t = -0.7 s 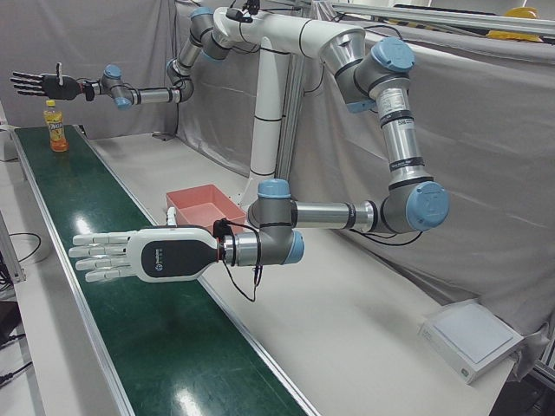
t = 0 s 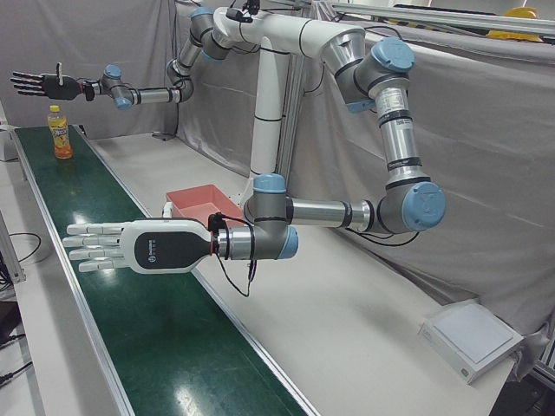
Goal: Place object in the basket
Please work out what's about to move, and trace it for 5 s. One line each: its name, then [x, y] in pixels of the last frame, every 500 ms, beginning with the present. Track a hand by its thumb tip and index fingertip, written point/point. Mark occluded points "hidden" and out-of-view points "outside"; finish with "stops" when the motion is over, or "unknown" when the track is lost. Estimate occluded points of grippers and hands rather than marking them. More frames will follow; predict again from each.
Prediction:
orange drink bottle with yellow cap: [60, 133] [63, 138] [66, 143] [70, 148] [73, 153] [77, 159] [82, 166] [87, 174] [92, 181] [98, 190] [103, 198]
right hand: [169, 203]/[68, 229] [166, 211]/[67, 240] [162, 218]/[66, 251] [161, 221]/[67, 255] [162, 219]/[68, 254] [161, 217]/[68, 254] [158, 217]/[66, 251] [154, 216]/[64, 247] [150, 212]/[62, 241] [146, 205]/[59, 229] [142, 199]/[57, 220]

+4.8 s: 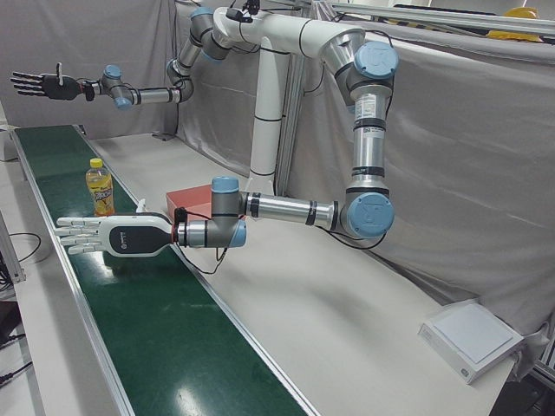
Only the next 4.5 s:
orange drink bottle with yellow cap: [101, 195] [107, 203] [112, 212] [121, 215] [140, 206] [158, 192] [175, 175] [192, 175] [205, 177] [210, 177]
right hand: [143, 200]/[57, 222] [141, 197]/[57, 216] [140, 194]/[57, 211] [138, 189]/[65, 202] [137, 179]/[94, 185] [147, 167]/[119, 168] [164, 153]/[142, 152] [182, 156]/[163, 155] [196, 159]/[178, 160] [202, 159]/[185, 159]

